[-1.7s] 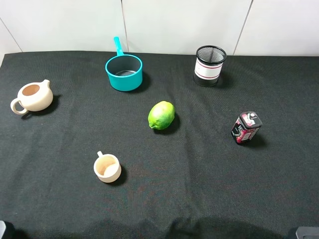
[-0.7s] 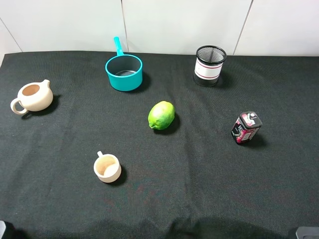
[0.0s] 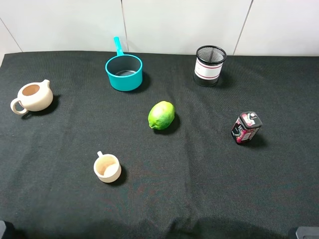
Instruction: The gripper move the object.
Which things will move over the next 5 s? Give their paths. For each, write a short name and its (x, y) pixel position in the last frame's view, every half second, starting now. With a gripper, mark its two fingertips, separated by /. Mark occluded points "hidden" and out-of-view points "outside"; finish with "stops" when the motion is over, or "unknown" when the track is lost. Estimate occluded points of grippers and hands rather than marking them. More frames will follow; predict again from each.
black robot gripper: outside outside outside outside (0, 62)/(3, 78) (5, 69)/(32, 88) (17, 75)/(50, 93) (23, 80)/(56, 99) (28, 85)/(60, 104) (34, 88)/(65, 107) (35, 90)/(62, 107)

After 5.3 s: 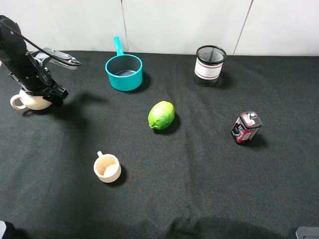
cream ceramic teapot: (34, 97) (35, 95) (35, 95) (28, 85) (17, 67) (27, 68) (38, 70) (57, 77) (78, 86) (104, 96) (131, 107)
black robot gripper: (36, 91)/(58, 105) (37, 91)/(54, 103) (37, 91)/(54, 103) (29, 80)/(46, 94) (18, 64)/(37, 78) (26, 66)/(46, 81) (35, 67)/(56, 83) (52, 75)/(73, 92) (72, 83)/(92, 103) (98, 94)/(119, 115) (124, 105)/(145, 127)

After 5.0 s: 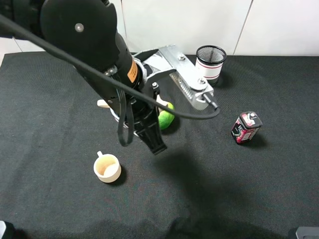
cream ceramic teapot: (133, 108) (149, 118) (161, 127) (170, 136) (171, 140) (171, 144) (171, 147) stops
black robot gripper: (126, 106)/(148, 128) (142, 113)/(164, 136) (154, 122)/(176, 143) (163, 130)/(184, 150) (164, 133)/(186, 155) (163, 135)/(188, 158) (162, 136)/(189, 162) (160, 133)/(194, 164) (159, 126)/(199, 164) (161, 115)/(204, 157) (159, 100)/(205, 144)

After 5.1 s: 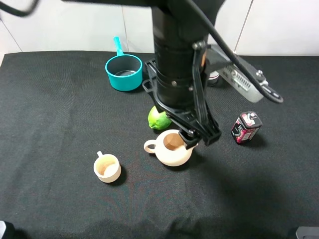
black robot gripper: (159, 97)/(205, 140) (135, 73)/(183, 116) (112, 49)/(160, 91) (88, 25)/(138, 67) outside outside outside outside outside outside outside

